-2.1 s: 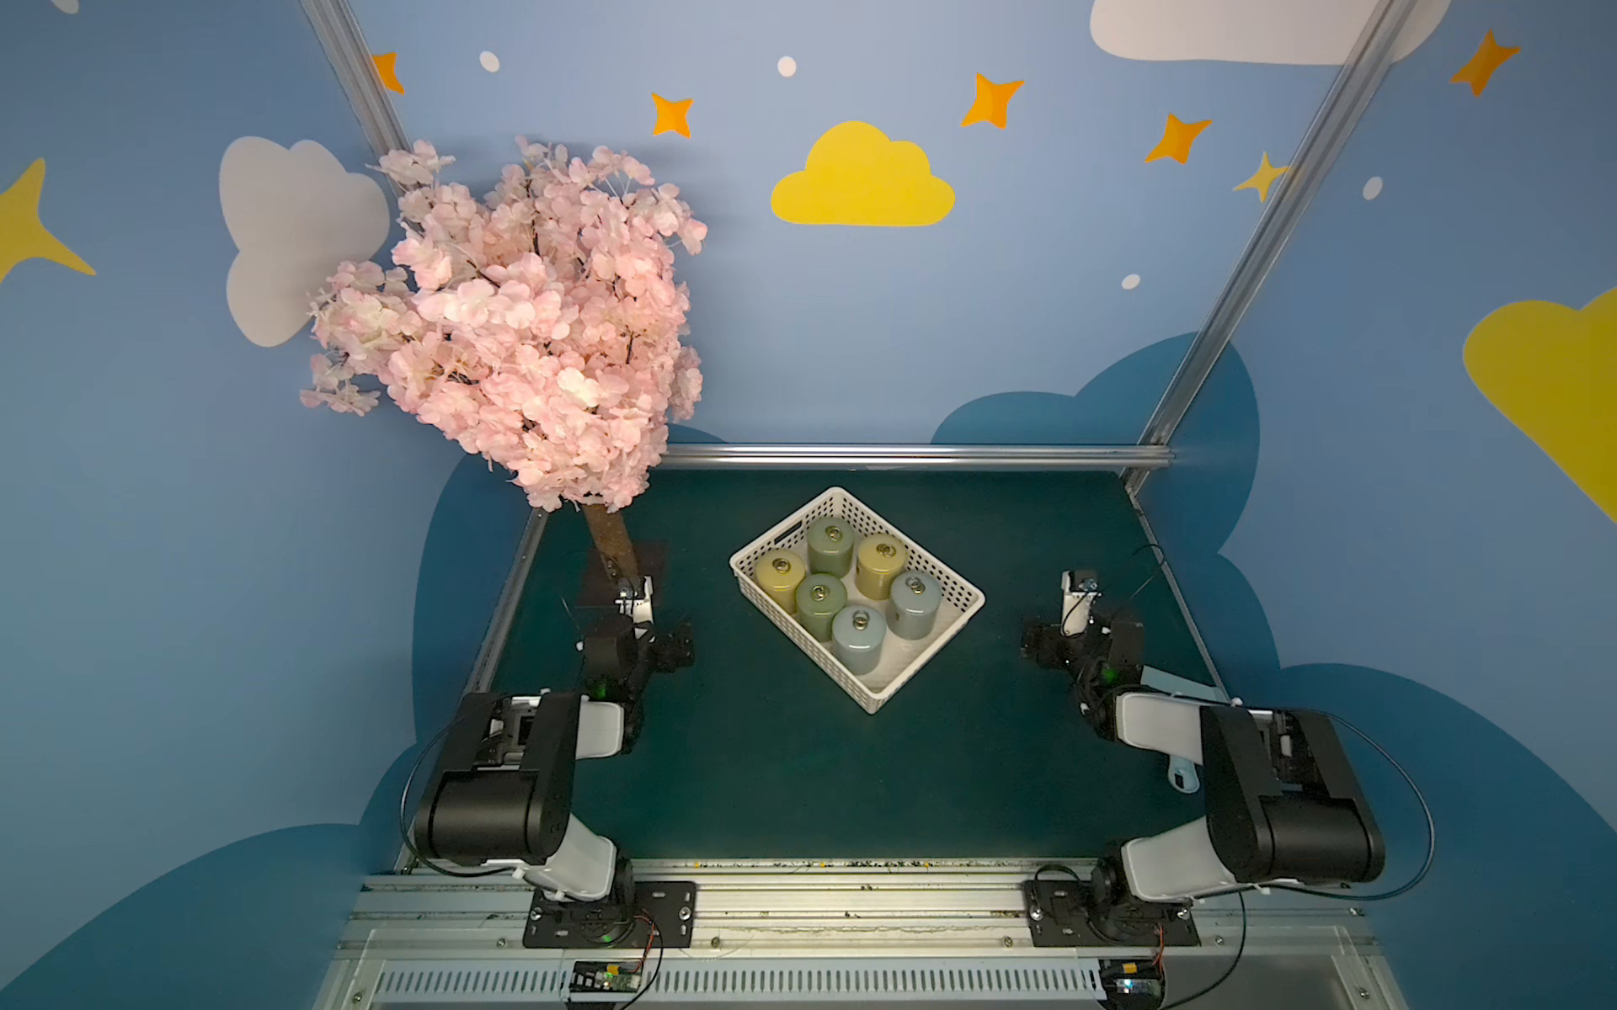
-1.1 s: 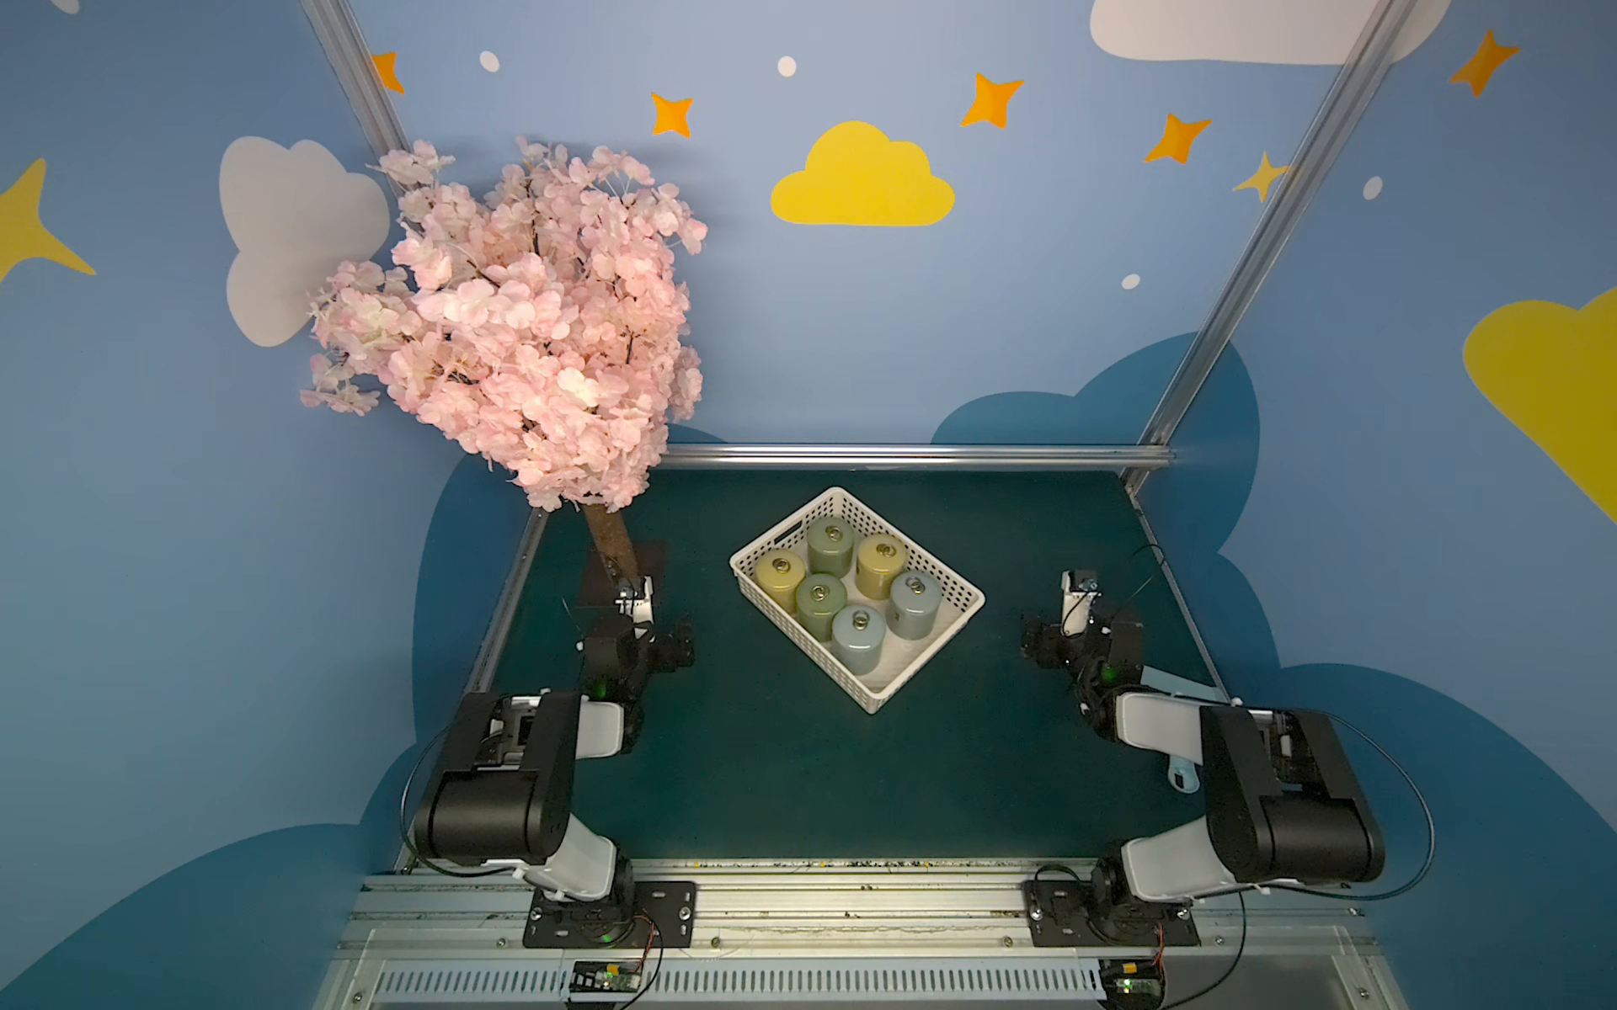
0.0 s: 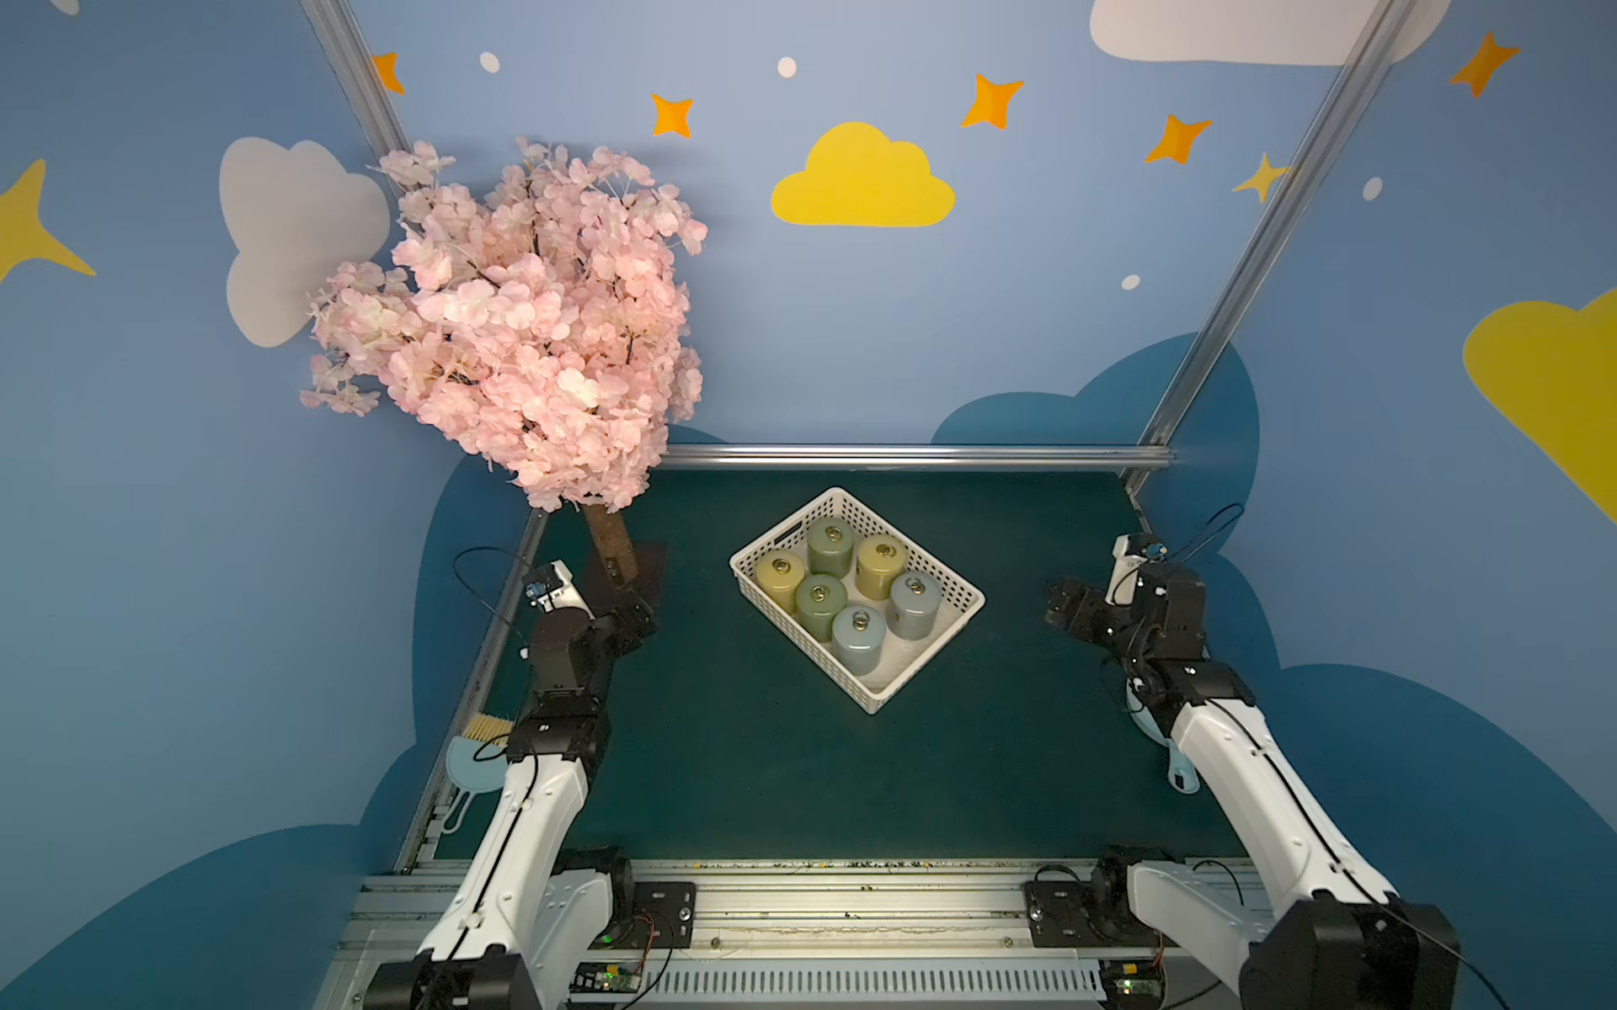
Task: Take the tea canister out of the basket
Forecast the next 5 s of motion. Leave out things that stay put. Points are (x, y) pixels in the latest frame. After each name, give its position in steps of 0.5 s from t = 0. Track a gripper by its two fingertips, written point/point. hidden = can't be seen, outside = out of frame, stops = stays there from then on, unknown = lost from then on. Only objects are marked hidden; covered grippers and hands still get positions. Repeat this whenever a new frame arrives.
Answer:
yellow tea canister: (781, 578) (781, 578) (781, 578) (781, 578) (781, 578) (782, 580) (789, 591) (802, 605) stops
blue tea canister: (859, 636) (859, 636) (859, 636) (859, 636) (859, 636) (864, 636) (879, 636) (901, 635) (910, 626) (907, 614) (900, 609)
green tea canister: (819, 603) (819, 603) (819, 603) (819, 603) (819, 603) (823, 605) (833, 613) (853, 618) stops
green tea canister: (829, 545) (829, 545) (829, 545) (829, 545) (829, 545) (828, 546) (827, 552) (830, 558) (824, 561) (814, 563) (801, 566)
yellow tea canister: (879, 566) (879, 566) (879, 566) (879, 566) (879, 566) (879, 565) (880, 563) (883, 562) (877, 555) (864, 553) (852, 548)
blue tea canister: (915, 603) (915, 603) (915, 603) (915, 603) (915, 603) (916, 600) (922, 595) (932, 588) (930, 573) (915, 563) (905, 558)
left gripper: (657, 626)/(649, 601) (687, 631)/(680, 601) (715, 626)/(705, 593) (723, 626)/(720, 596) (725, 626)/(722, 596) (730, 625)/(730, 597) (743, 621)/(741, 594) (758, 620)/(756, 598) (768, 616)/(771, 593) stops
right gripper: (1048, 619)/(1056, 588) (980, 641)/(988, 606) (927, 656)/(932, 624) (920, 654)/(927, 624) (918, 652)/(927, 628) (926, 644)/(933, 632) (945, 634)/(950, 621) (966, 619)/(968, 607) (968, 598)/(968, 586) (960, 578)/(958, 566) (950, 571)/(947, 558)

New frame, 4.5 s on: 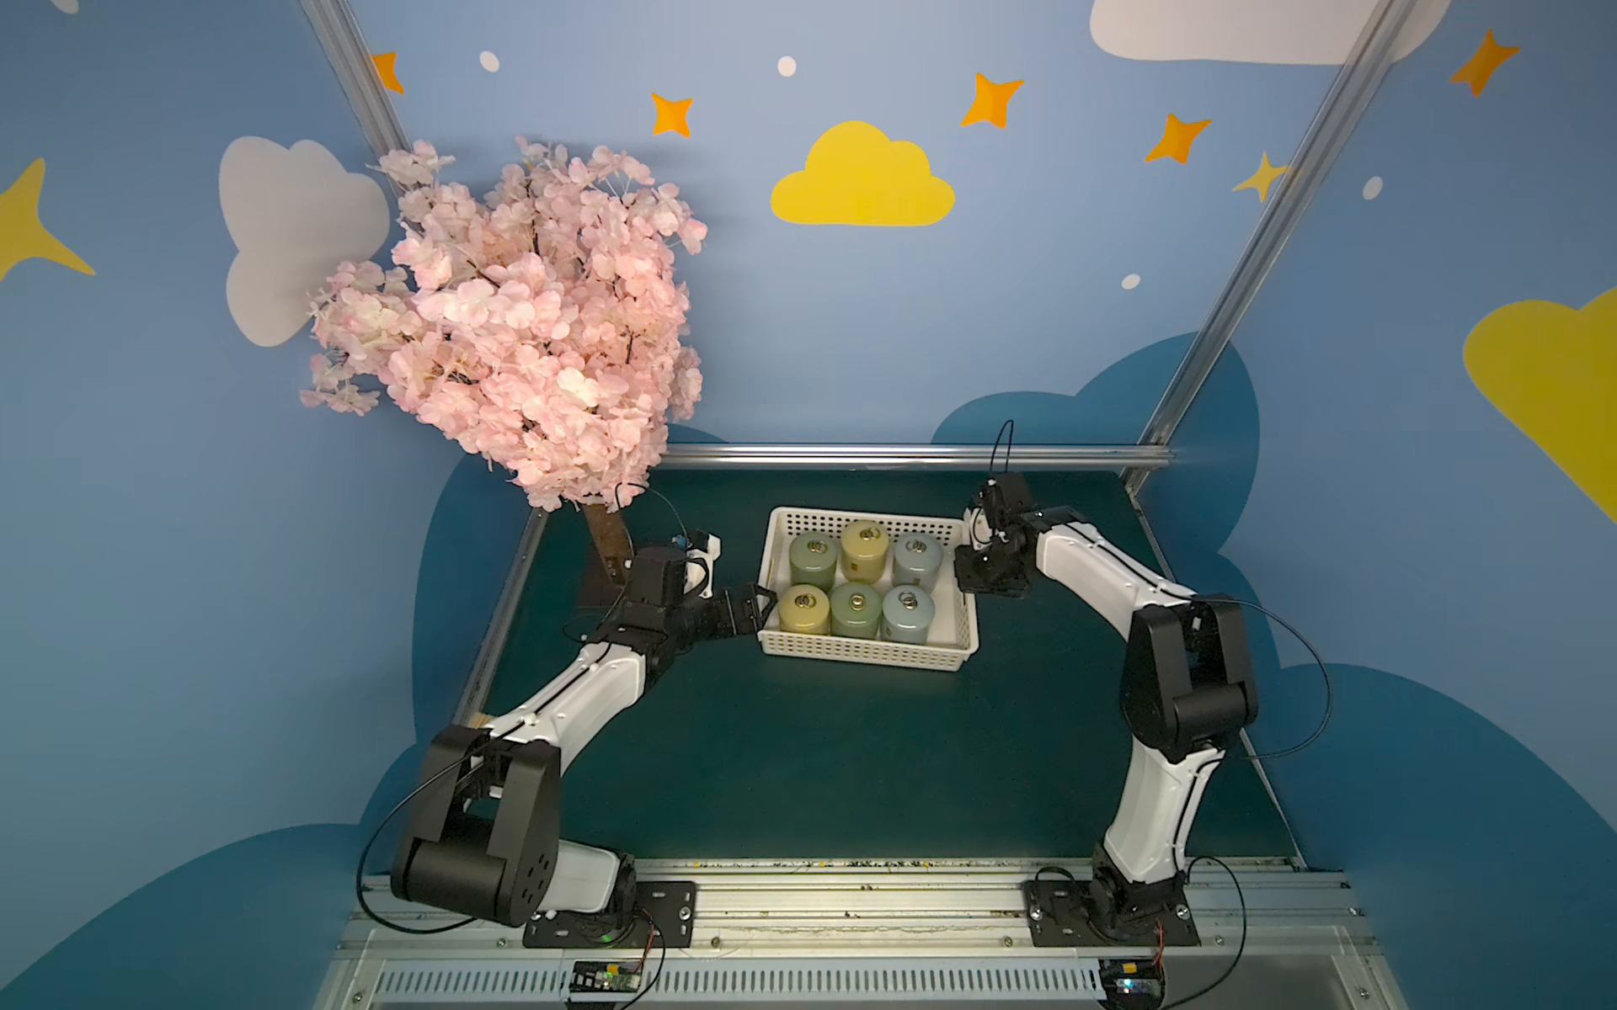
left gripper: (771, 616)/(776, 593) (771, 616)/(776, 593) (785, 623)/(790, 593) (800, 628)/(807, 596) (803, 631)/(819, 601) (803, 634)/(824, 603) (803, 636)/(826, 606) (801, 636)/(826, 609) stops
right gripper: (960, 578)/(958, 566) (950, 571)/(947, 558) (941, 575)/(938, 549) (952, 597)/(949, 564) (970, 641)/(963, 611) stops

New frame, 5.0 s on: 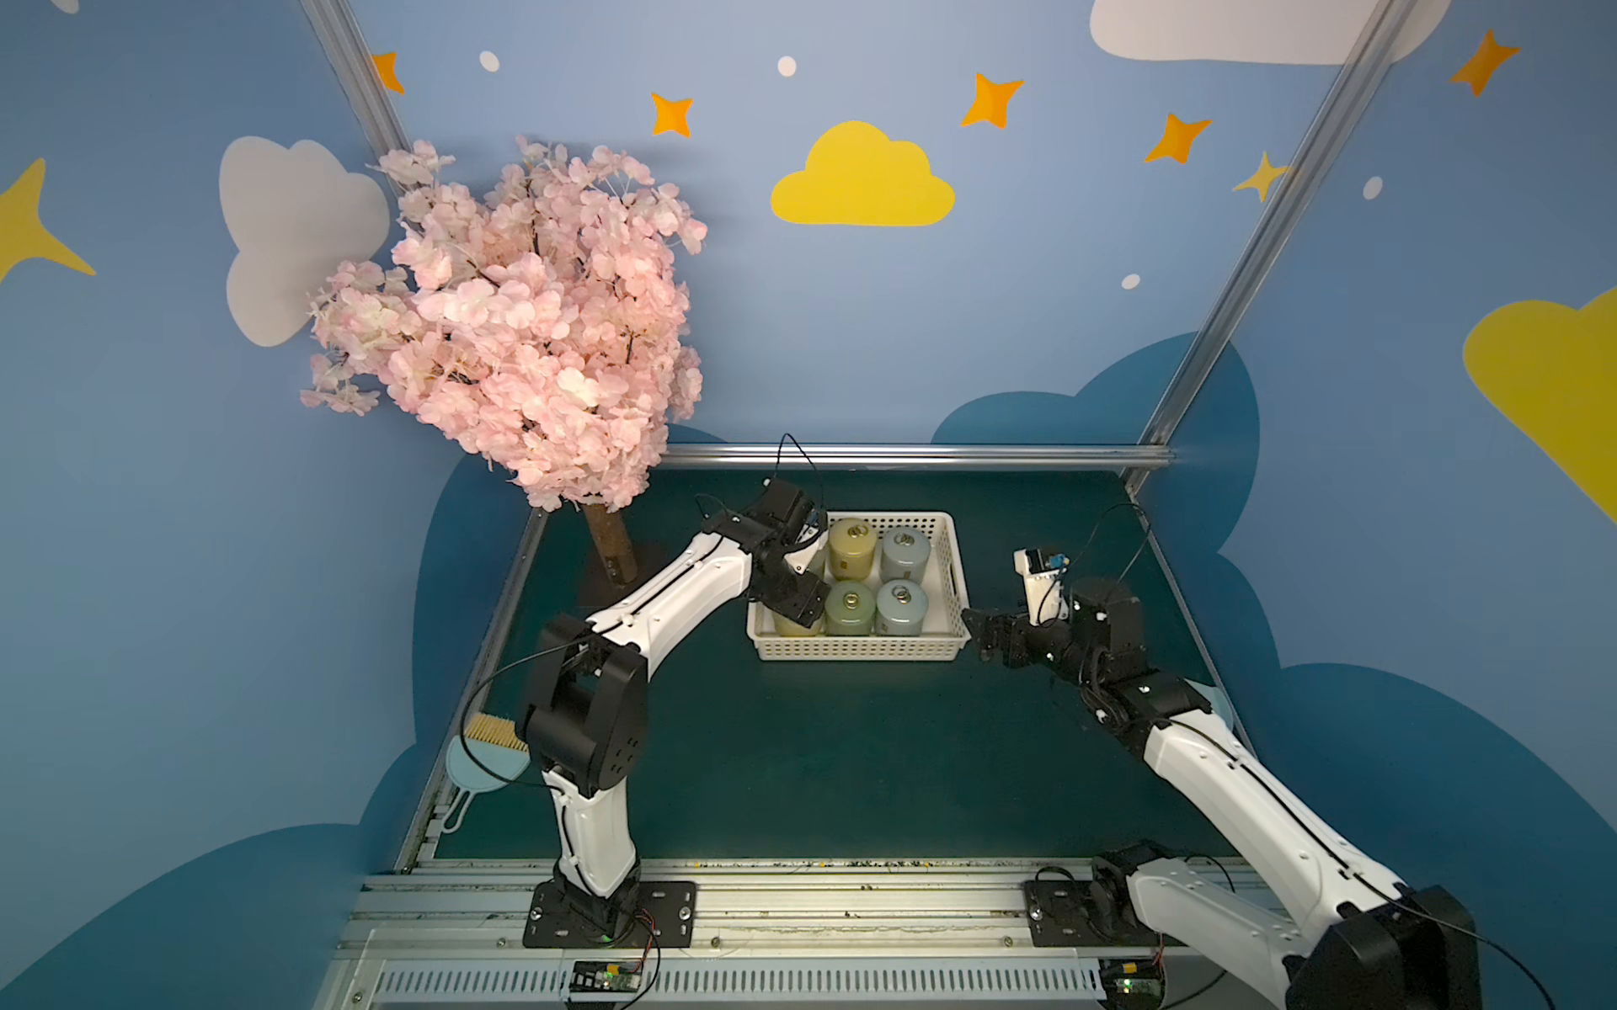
yellow tea canister: (796, 611) (793, 606) (791, 624) (812, 683) (834, 740) (859, 785) hidden hidden hidden hidden (864, 805)
left gripper: (793, 626)/(821, 598) (793, 621)/(821, 593) (793, 644)/(819, 614) (809, 710)/(837, 678) (826, 772)/(858, 739) (852, 816)/(887, 784) (857, 830)/(892, 797) (859, 836)/(894, 803) (863, 845)/(904, 803) (863, 837)/(902, 791) (820, 788)/(843, 742)

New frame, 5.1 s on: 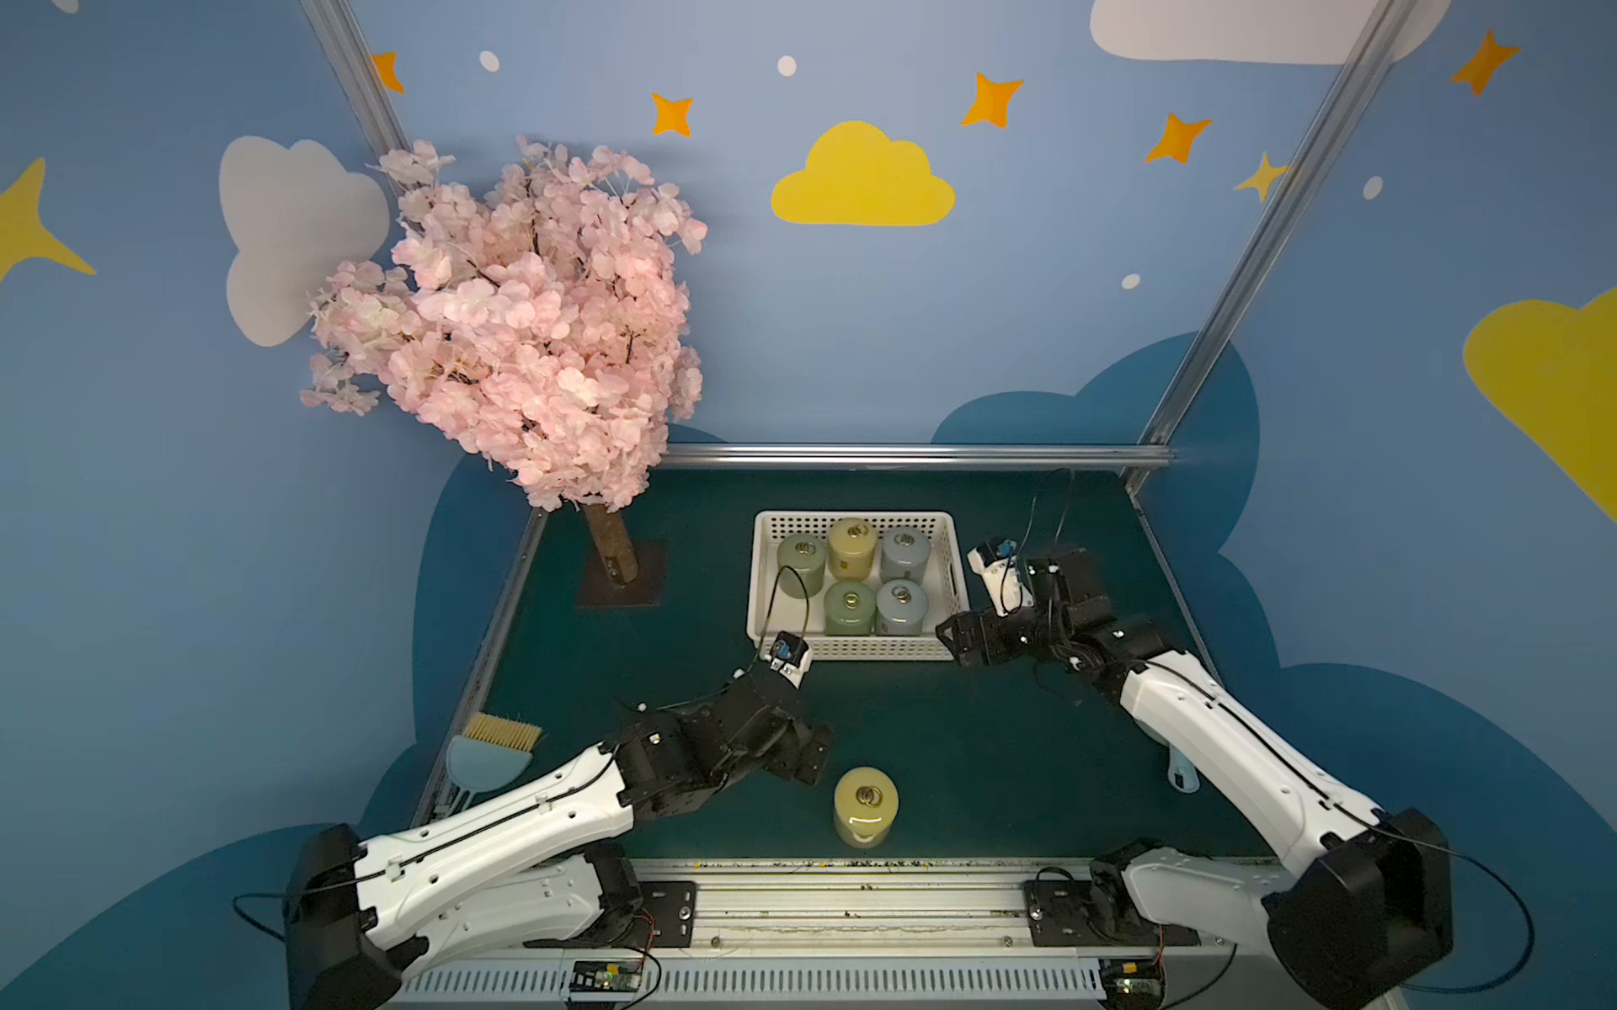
blue tea canister: (900, 609) (900, 609) (900, 609) (900, 609) (900, 609) (900, 609) (900, 609) (901, 607) (906, 602) (915, 608) (927, 641)
left gripper: (811, 778)/(831, 732) (789, 779)/(810, 724) (766, 780)/(789, 717) (753, 780)/(775, 711) stops
right gripper: (958, 664)/(937, 626) (937, 652)/(917, 615) (917, 641)/(897, 603) (899, 634)/(880, 596) (892, 634)/(874, 596) (895, 633)/(874, 599) (897, 631)/(877, 601) (901, 629)/(881, 598) (907, 623)/(886, 592) (917, 630)/(894, 597) (932, 666)/(908, 632)

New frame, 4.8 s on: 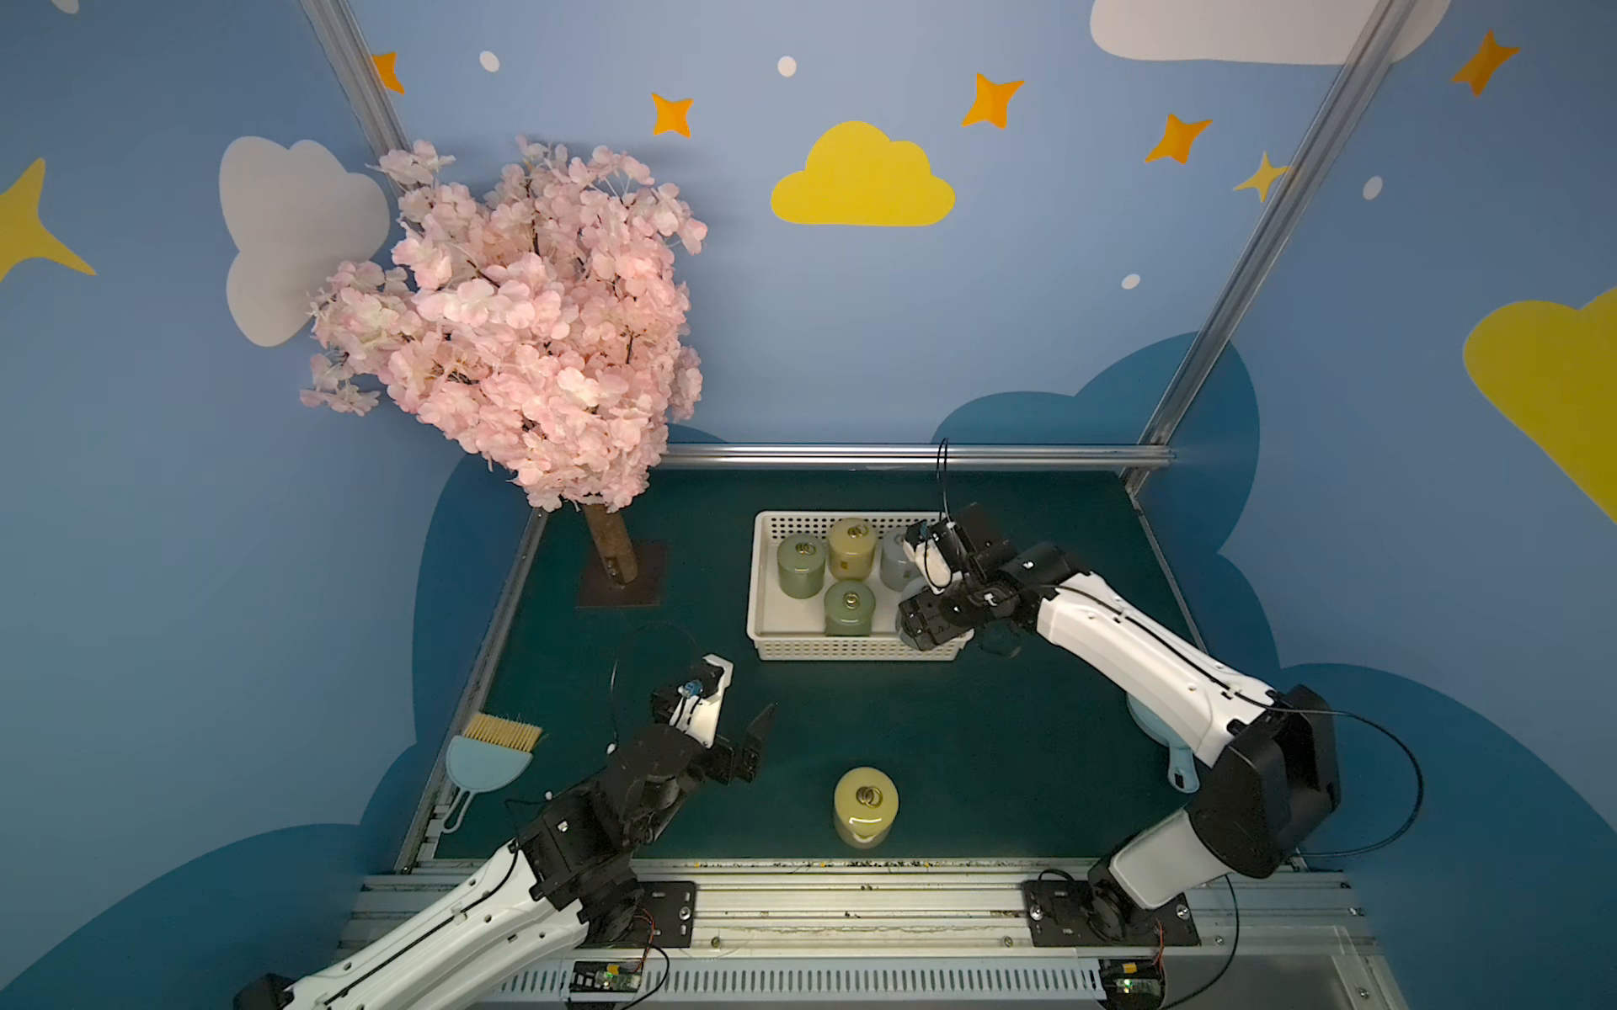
blue tea canister: (922, 621) (935, 672) (950, 720) (952, 762) (955, 796) stops
left gripper: (750, 780)/(771, 707) (750, 780)/(771, 707) (750, 780)/(768, 707) (748, 780)/(766, 707) (748, 780)/(765, 707) (748, 780)/(765, 707) (748, 780)/(765, 707) (748, 780)/(765, 707) (748, 782)/(765, 709) (767, 765)/(784, 696) (798, 735)/(816, 674)
right gripper: (925, 644)/(902, 611) (942, 699)/(917, 664) (958, 750)/(930, 715) (958, 795)/(927, 759) (958, 829)/(929, 794) (949, 838)/(921, 802) (947, 840)/(918, 803) (944, 848)/(913, 801) (945, 847)/(916, 793) (953, 819)/(929, 763) (963, 778)/(945, 722)

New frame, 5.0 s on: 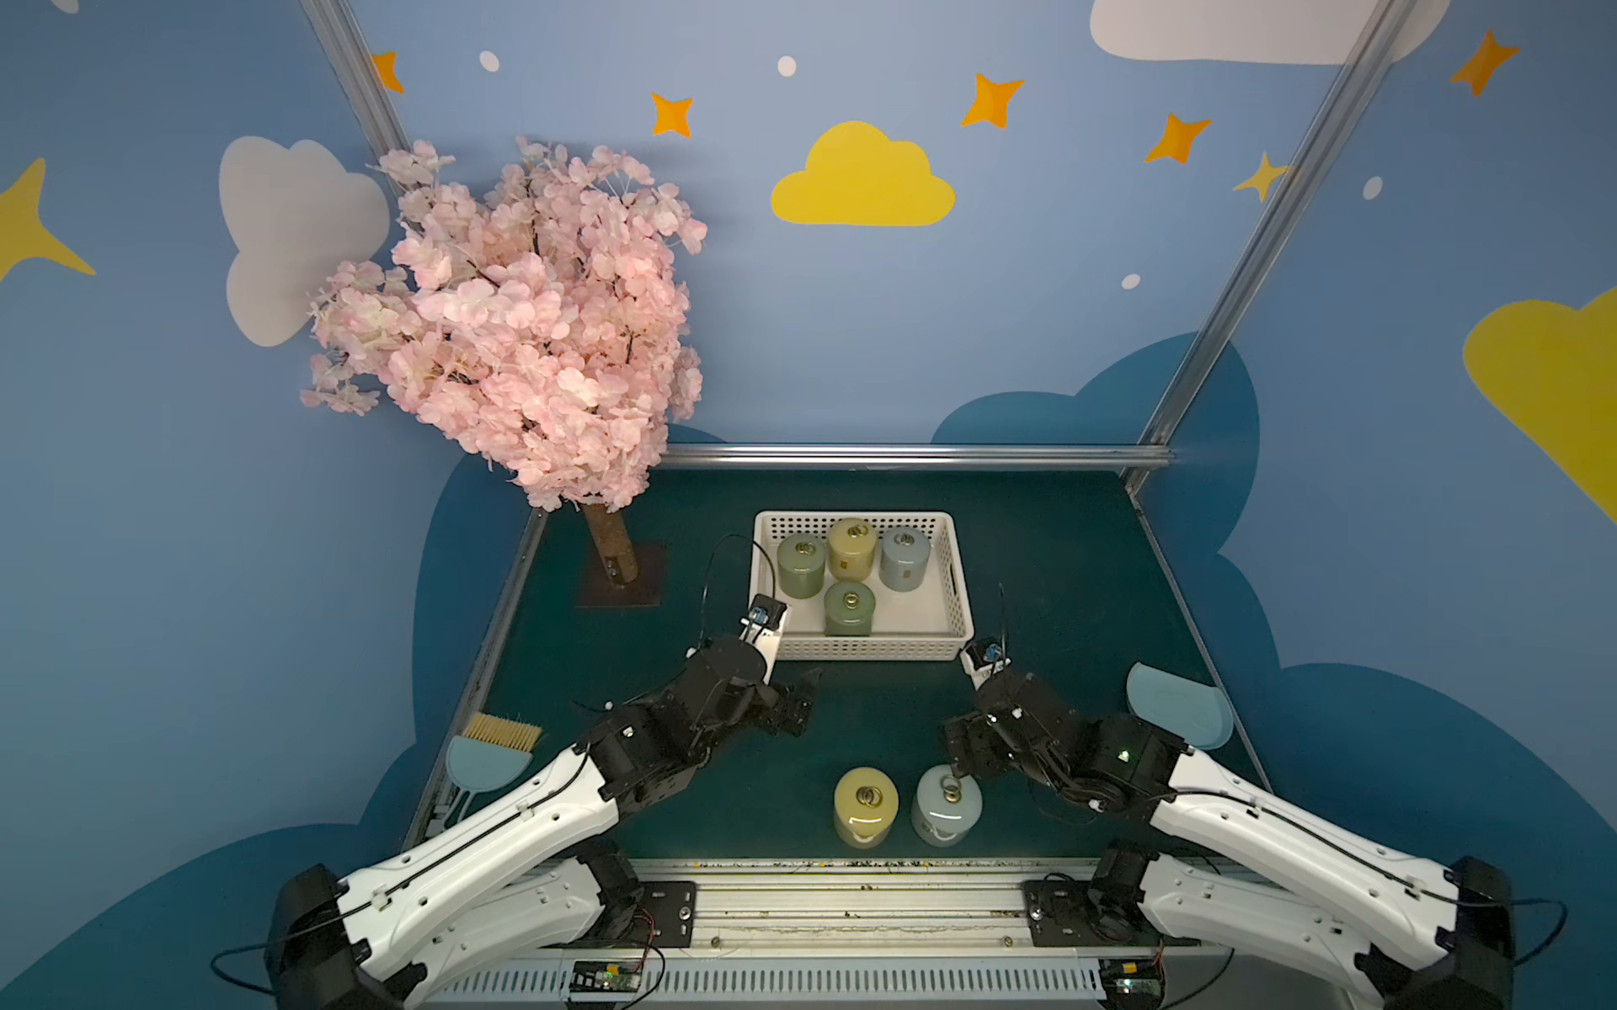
left gripper: (798, 735)/(816, 674) (831, 677)/(846, 624) (854, 652)/(871, 601) (855, 640)/(876, 597) (852, 634)/(877, 594) (854, 634)/(882, 598) (852, 634)/(882, 598) (846, 629)/(874, 598) (846, 629)/(874, 598) (848, 616)/(876, 586) (849, 616)/(877, 585)

